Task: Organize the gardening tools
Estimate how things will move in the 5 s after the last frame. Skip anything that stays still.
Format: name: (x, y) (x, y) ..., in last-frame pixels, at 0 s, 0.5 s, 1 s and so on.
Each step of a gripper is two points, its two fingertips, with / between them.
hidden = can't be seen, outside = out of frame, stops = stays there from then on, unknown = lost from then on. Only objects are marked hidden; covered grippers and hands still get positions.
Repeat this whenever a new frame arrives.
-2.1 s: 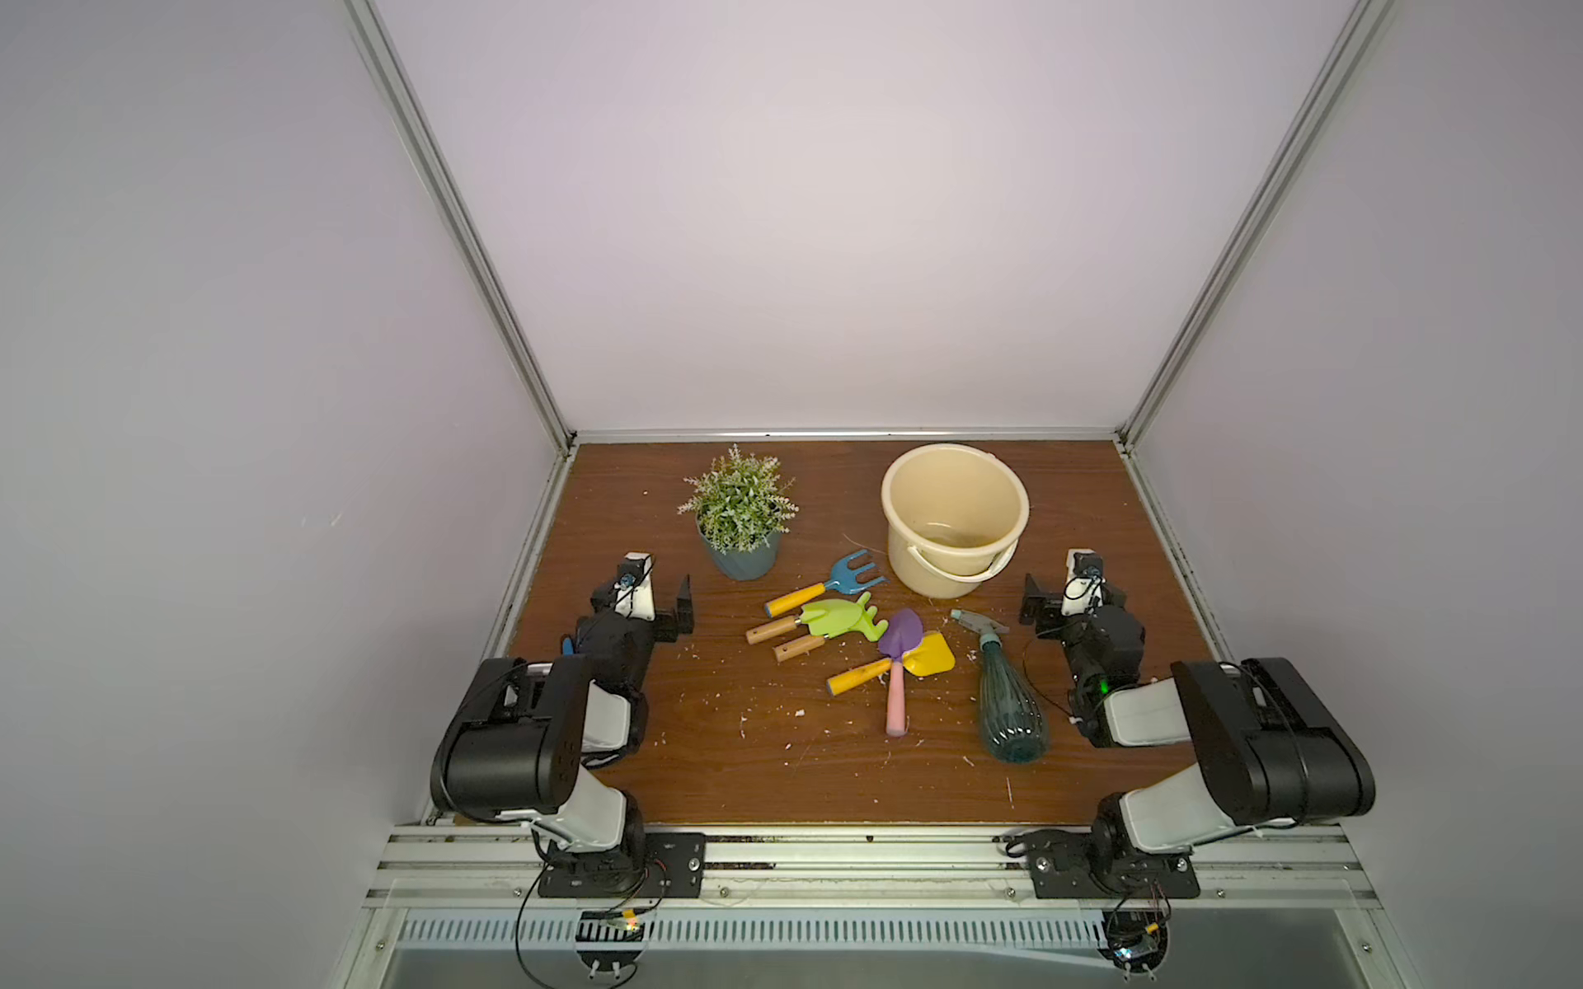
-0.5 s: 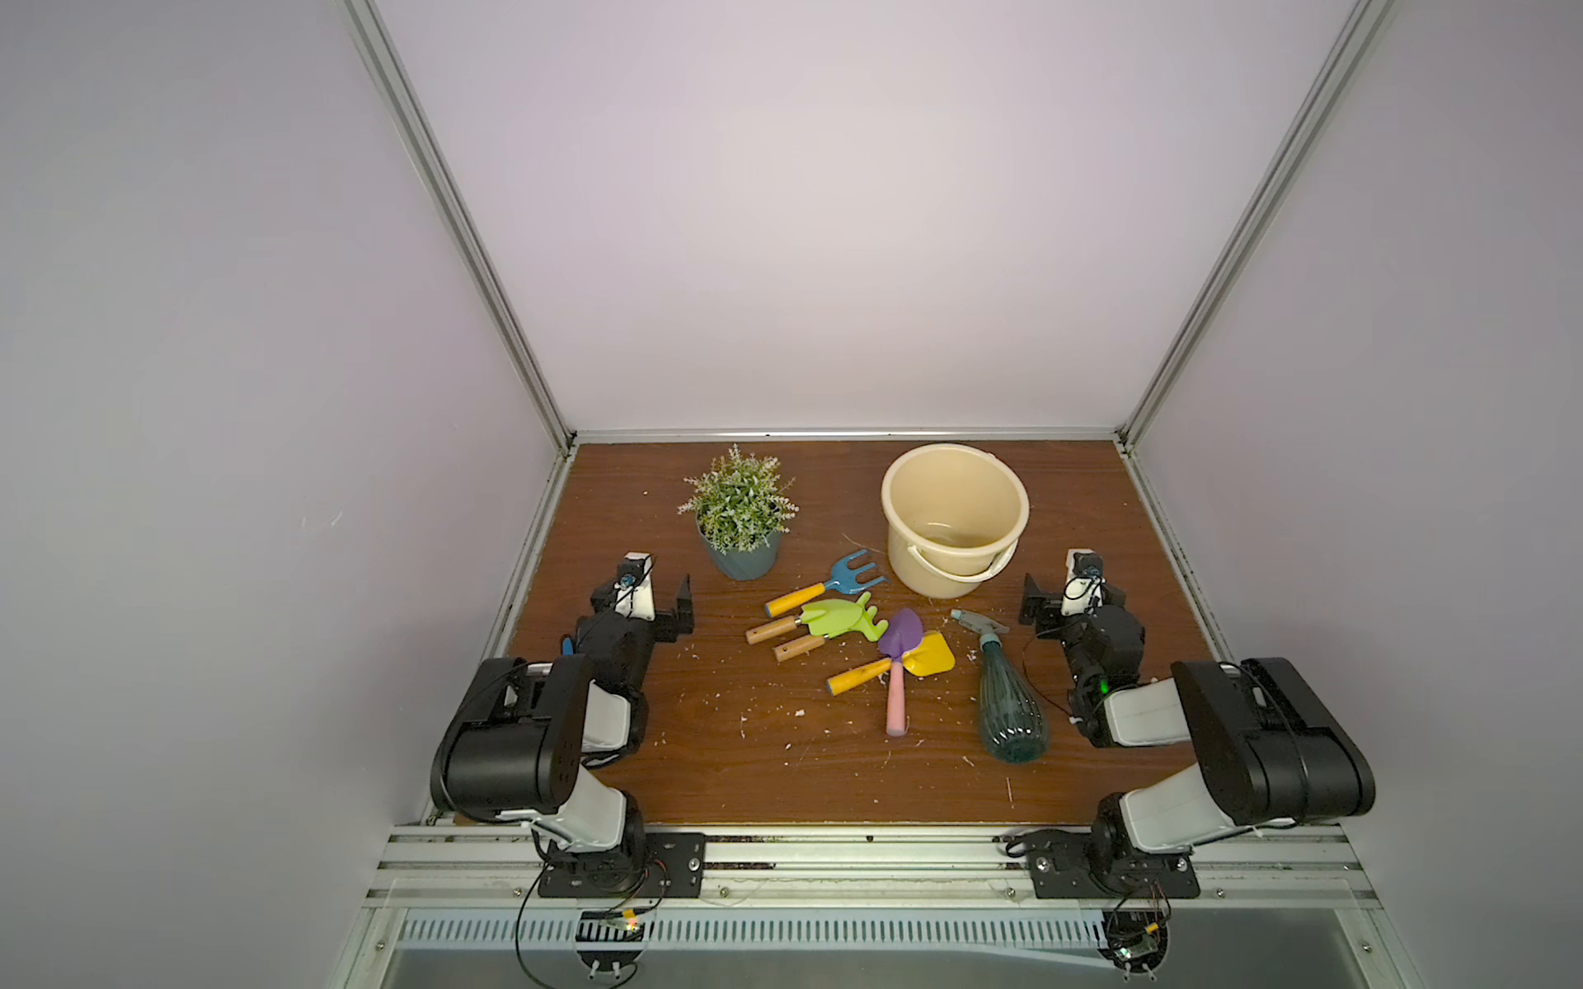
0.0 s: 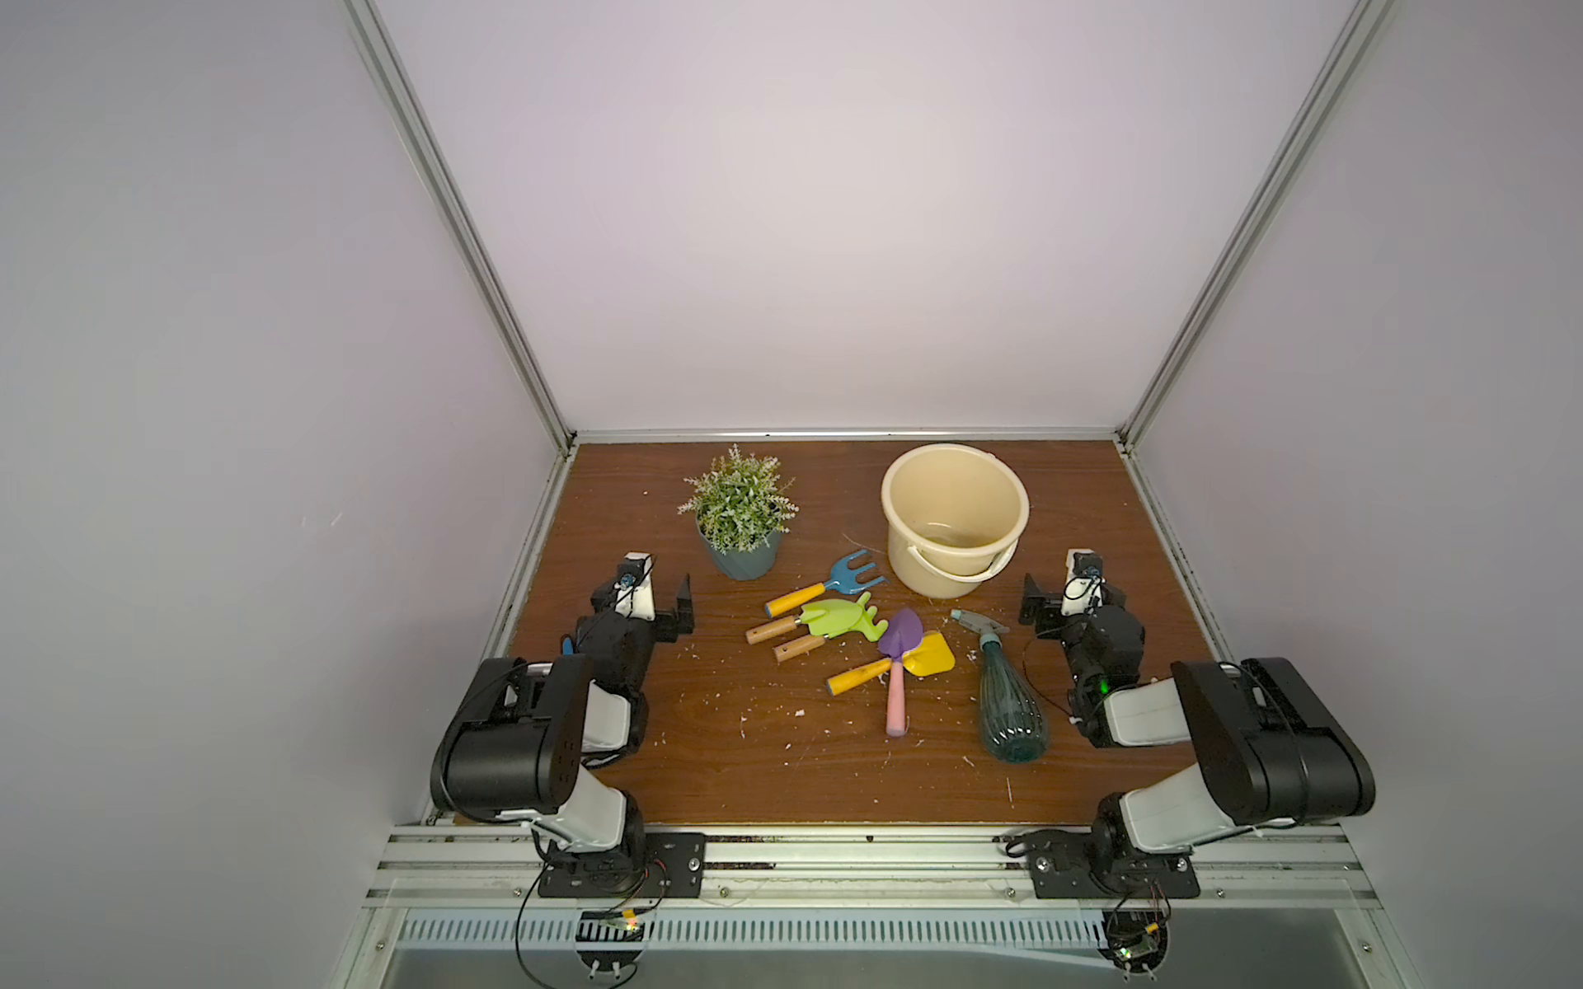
purple trowel with pink handle: (900, 665) (900, 665) (900, 665) (900, 665) (900, 665) (900, 667) (900, 670) (901, 662) (904, 641) (926, 566) (960, 455)
robot's left gripper: (632, 574)/(689, 578) (600, 538)/(661, 530) (627, 529)/(660, 501) (659, 559)/(685, 535) (726, 590)/(765, 581) (742, 613)/(782, 608) (743, 623)/(782, 617) (745, 628)/(784, 623) (750, 626)/(789, 621) (769, 594)/(808, 589) (796, 581)/(834, 579)
robot's right gripper: (1026, 576)/(1086, 577) (1045, 511)/(1108, 518) (1052, 502)/(1095, 524) (961, 574)/(997, 576) (904, 645)/(933, 640) (892, 673)/(919, 670) (883, 677)/(905, 676) (887, 676)/(903, 676) (893, 667)/(904, 666) (891, 614)/(902, 611) (941, 461)/(953, 460)

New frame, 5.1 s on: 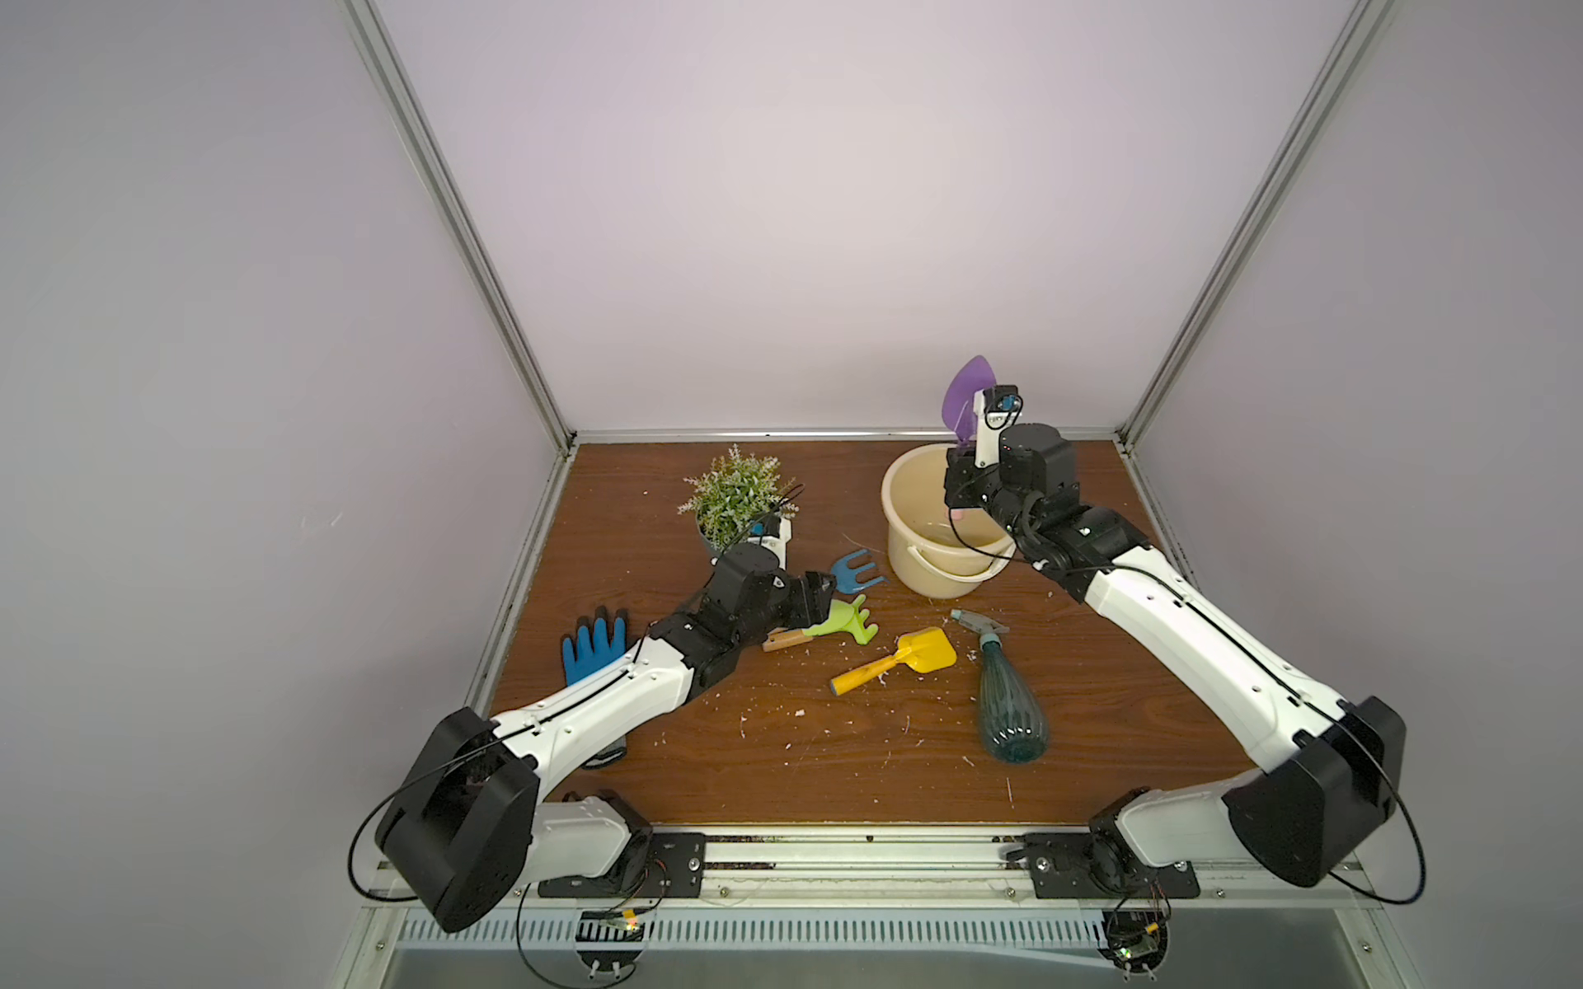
purple trowel with pink handle: (967, 433) (955, 476) (940, 514) stops
yellow shovel: (903, 658) (903, 658) (903, 658) (903, 658) (903, 658) (903, 658) (898, 650) (891, 643) (880, 635) (864, 591) (903, 540)
robot's left gripper: (797, 582)/(835, 580) (797, 585)/(835, 583) (801, 591)/(838, 591) (818, 611)/(853, 620) (852, 650)/(879, 667) (852, 662)/(876, 679) (864, 673)/(875, 681) (861, 672)/(872, 680) (844, 672)/(855, 680) (832, 635)/(845, 641) (880, 589)/(892, 594)
robot's right gripper: (949, 452)/(961, 451) (947, 492)/(959, 491) (944, 487)/(972, 487) (962, 477)/(1002, 479) (971, 560)/(1008, 557) (970, 577)/(1003, 575) (971, 582)/(1004, 581) (974, 579)/(1008, 579) (965, 581)/(998, 581) (918, 567)/(943, 565) (900, 562)/(917, 559)

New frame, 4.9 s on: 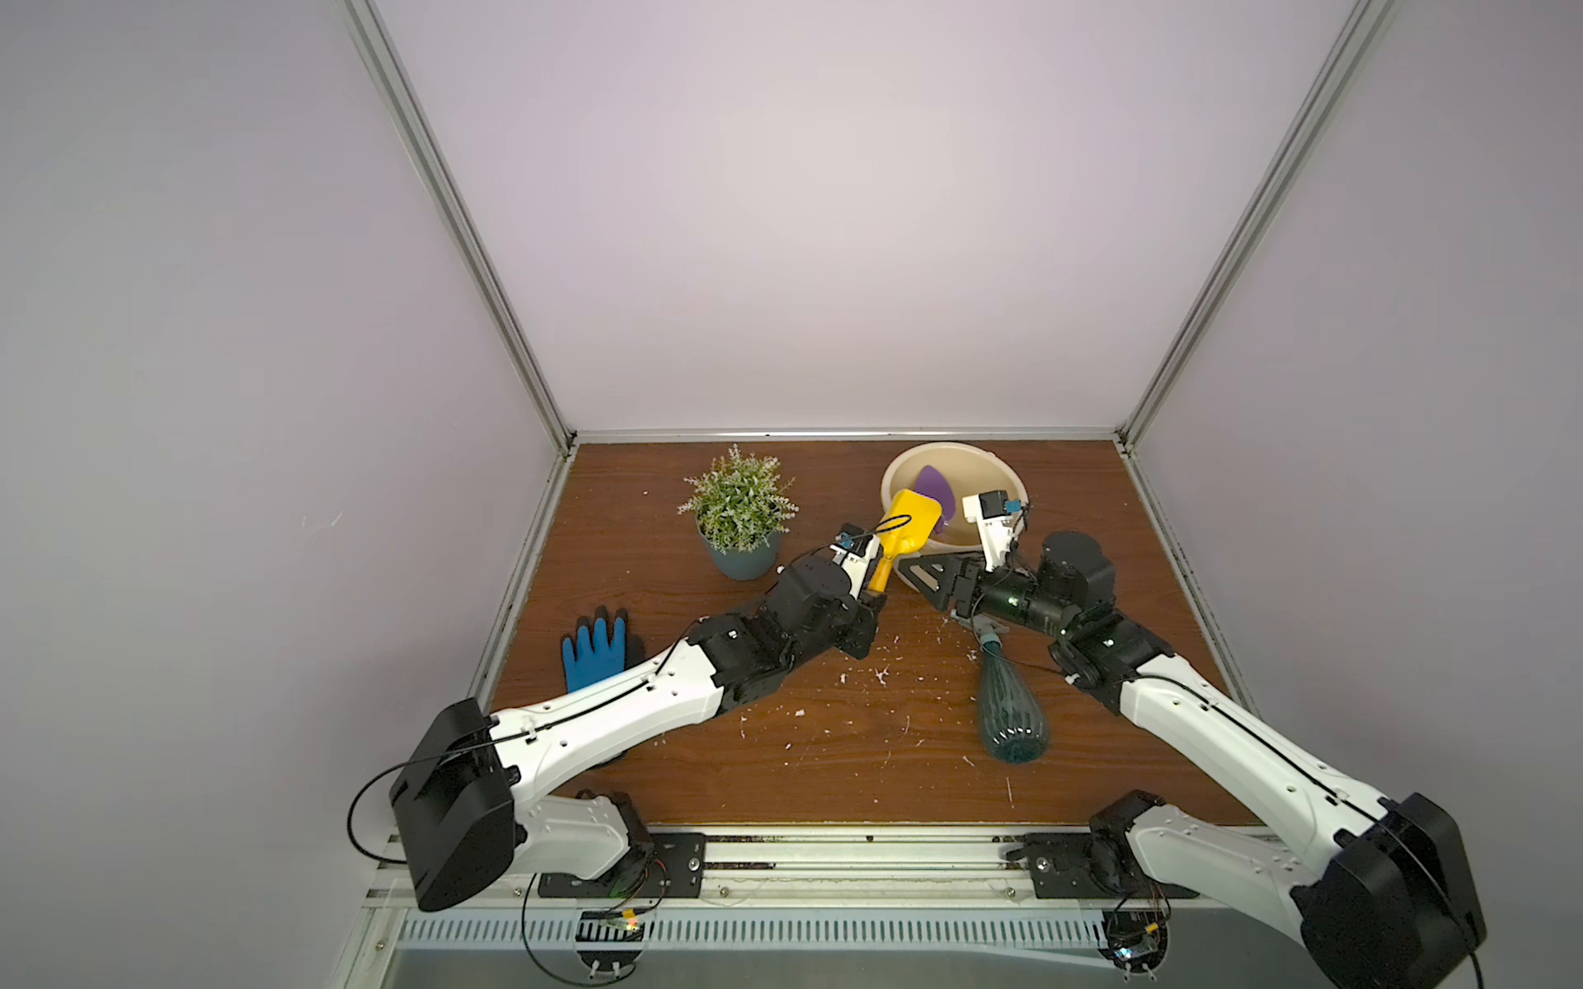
yellow shovel: (898, 541) (922, 528) (936, 490) (970, 450) (970, 499) (949, 512) stops
robot's left gripper: (871, 592)/(883, 598) (900, 586)/(913, 592) (882, 571)/(917, 588) (814, 585)/(854, 595) (792, 614)/(834, 622) (789, 625)/(830, 632) (769, 618)/(808, 620) (804, 589)/(841, 595) (802, 586)/(835, 593) (807, 584)/(833, 592) (814, 585)/(833, 592)
robot's right gripper: (901, 564)/(919, 561) (901, 549)/(909, 547) (919, 486)/(926, 485) (951, 446)/(961, 445) (954, 472)/(965, 472) (949, 474)/(975, 472) (974, 474)/(1006, 474) (983, 536)/(1014, 536) stops

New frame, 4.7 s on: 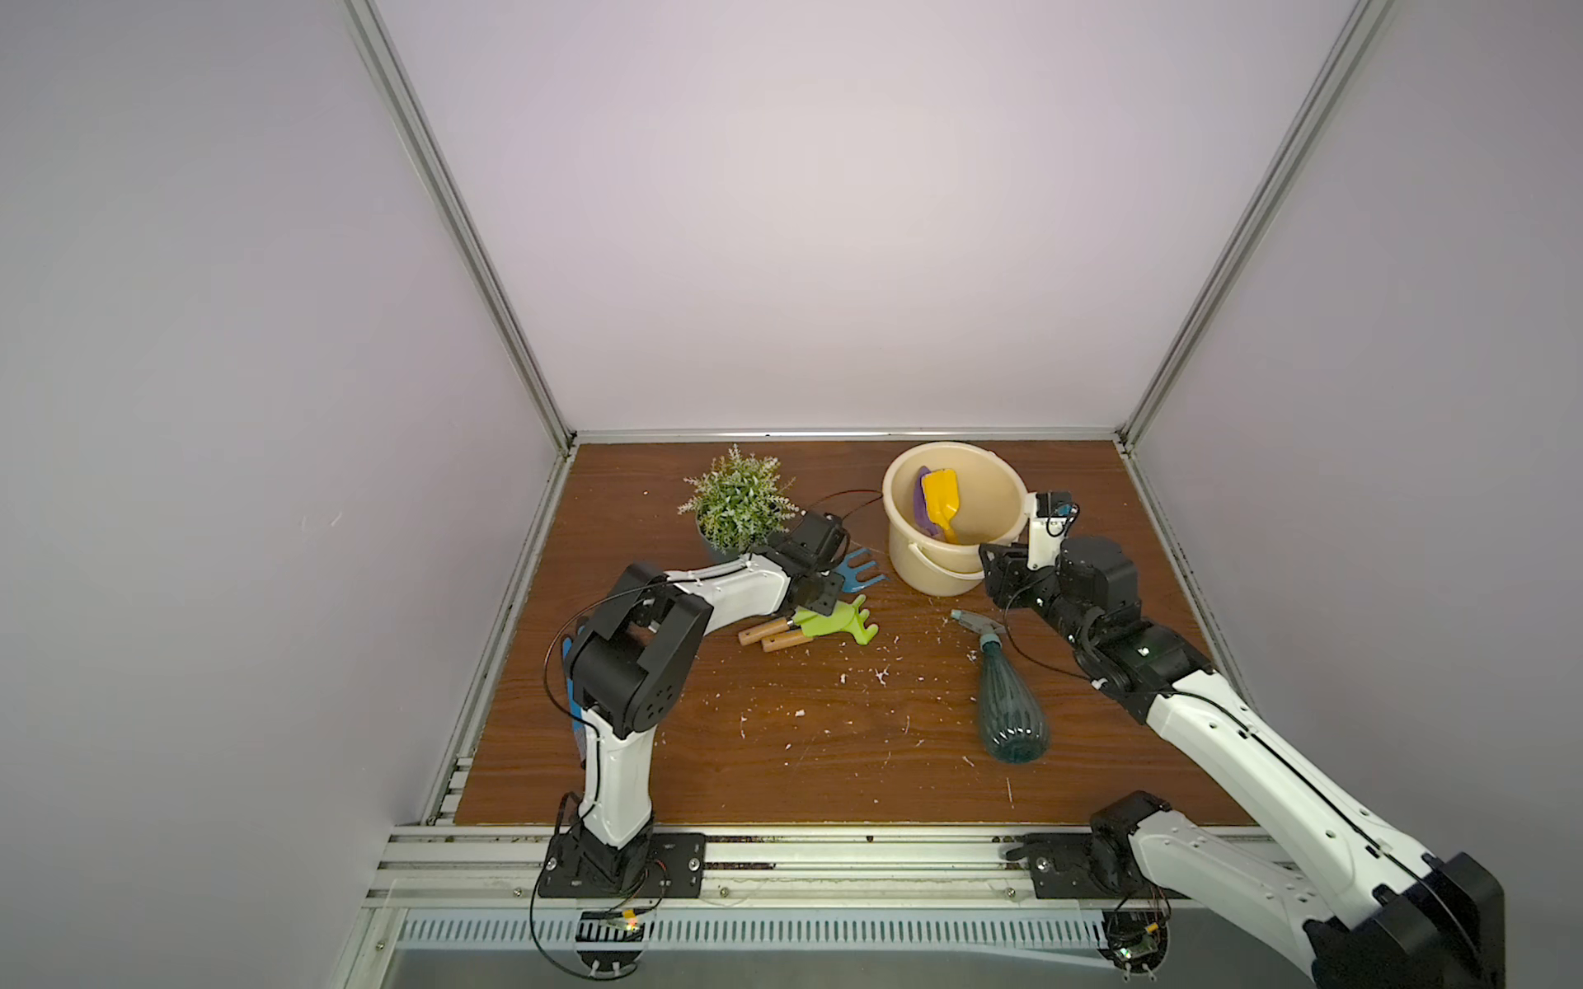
blue hand fork with yellow handle: (831, 581) (829, 585) (831, 562) (842, 540) (885, 544) (910, 541) (925, 504) (963, 465) (973, 483) (961, 503) (950, 507)
robot's left gripper: (808, 584)/(834, 593) (819, 586)/(829, 590) (824, 568)/(832, 571) (840, 555)/(849, 558) (885, 560)/(894, 564) (908, 562)/(917, 567) (896, 550)/(922, 565) (833, 560)/(874, 576) (800, 580)/(844, 590) (792, 601)/(836, 611) (790, 619)/(833, 628)
robot's right gripper: (980, 546)/(1010, 546) (981, 546)/(1010, 546) (977, 545)/(1008, 546) (938, 540)/(965, 536) (906, 544)/(925, 538) (908, 537)/(912, 536) (917, 507)/(919, 506) (964, 413)/(966, 412) (971, 454)/(974, 453) (962, 473)/(965, 472) (953, 474)/(973, 470)

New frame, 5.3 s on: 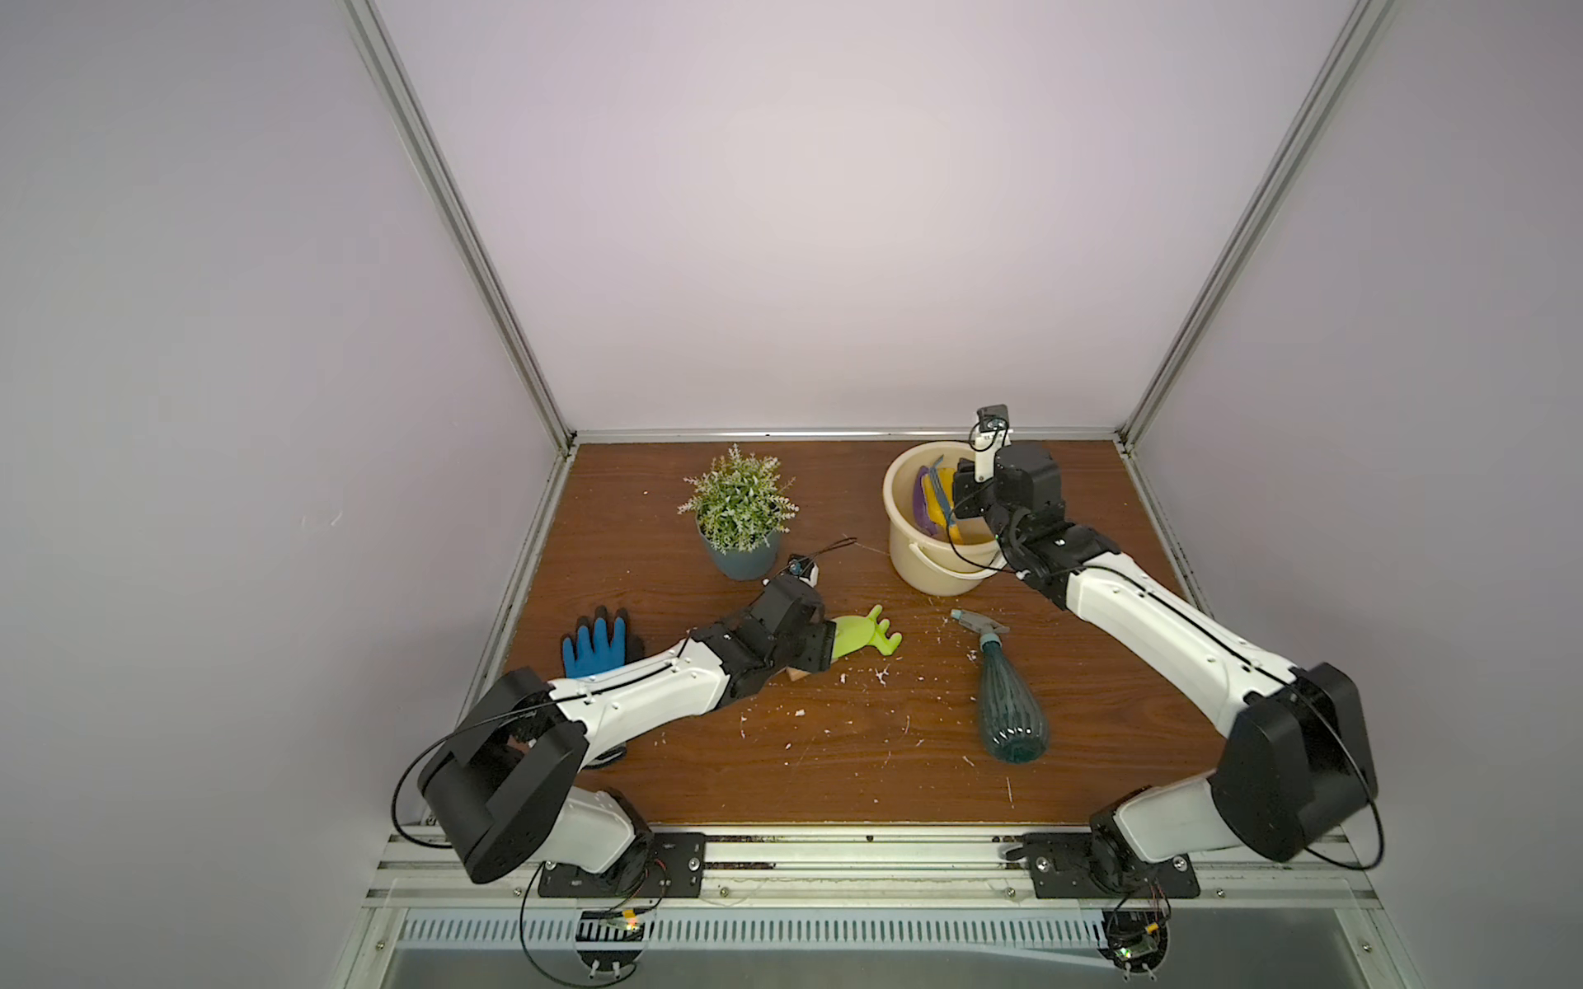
green trowel with wooden handle: (826, 640) (826, 640) (826, 638) (823, 638) (820, 638) (811, 637) (807, 616) (838, 573) (886, 536) (902, 520) (905, 504)
robot's left gripper: (791, 624)/(832, 631) (788, 645)/(819, 649) (794, 644)/(818, 648) (791, 649)/(818, 654) (783, 652)/(814, 658) (784, 661)/(807, 665) (795, 649)/(807, 652) (822, 602)/(835, 605) (870, 569)/(882, 573) (886, 572)/(898, 577) (880, 565)/(906, 577)
robot's right gripper: (961, 460)/(984, 457) (982, 510)/(1005, 508) (983, 522)/(1006, 521) (977, 530)/(999, 528) (975, 531)/(997, 529) (971, 540)/(993, 539) (969, 541)/(990, 540) (932, 541)/(958, 538) (895, 538)/(912, 535) (890, 534)/(894, 533) (891, 518)/(893, 518)

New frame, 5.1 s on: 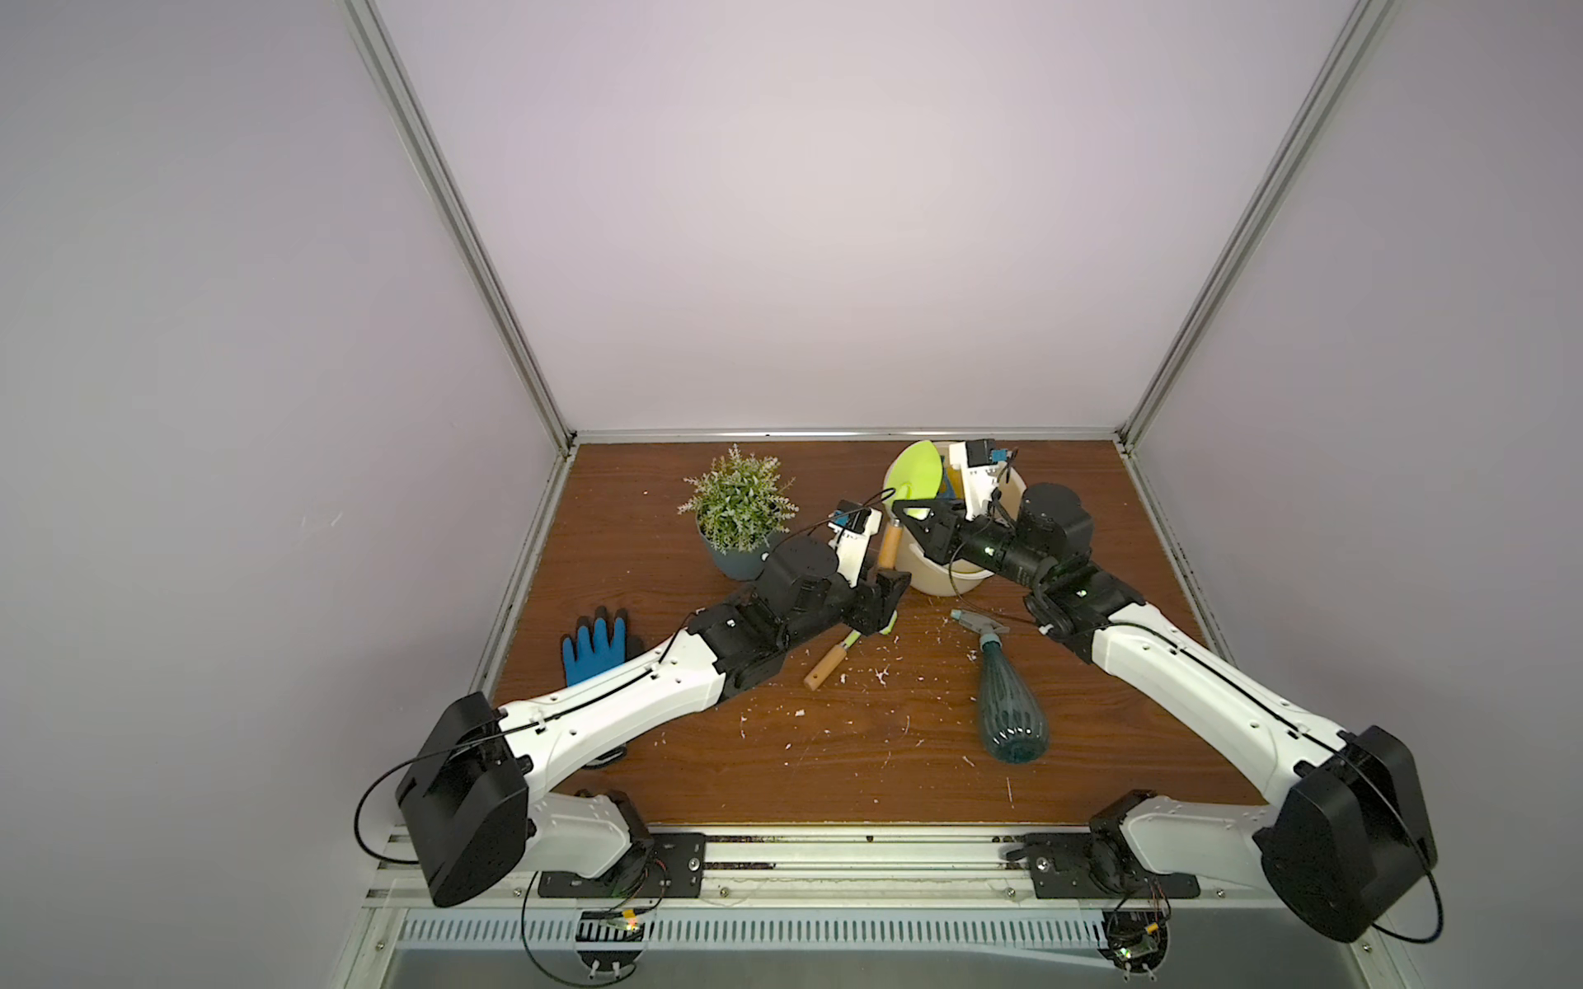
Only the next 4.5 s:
green trowel with wooden handle: (905, 499) (939, 470) (962, 494) (965, 522) (967, 534) (967, 534) (967, 534) (967, 534) (967, 534) hidden
green hand rake with wooden handle: (853, 638) (853, 638) (853, 638) (853, 638) (853, 638) (852, 638) (845, 637) (854, 603) (871, 550) (891, 525)
robot's left gripper: (876, 562)/(909, 577) (837, 595)/(873, 608) (818, 629)/(856, 639) (821, 651)/(856, 662) (825, 657)/(856, 666) (826, 656)/(849, 664) (830, 658)/(845, 664) (833, 647)/(846, 651) (851, 576)/(864, 581) (874, 563)/(887, 568)
robot's right gripper: (896, 504)/(898, 504) (949, 432)/(954, 431) (951, 475)/(956, 474) (948, 468)/(969, 465) (976, 477)/(1000, 475) (985, 528)/(1007, 527) (983, 537)/(1005, 536) (974, 540)/(1000, 539) (930, 543)/(953, 541) (900, 532)/(913, 528)

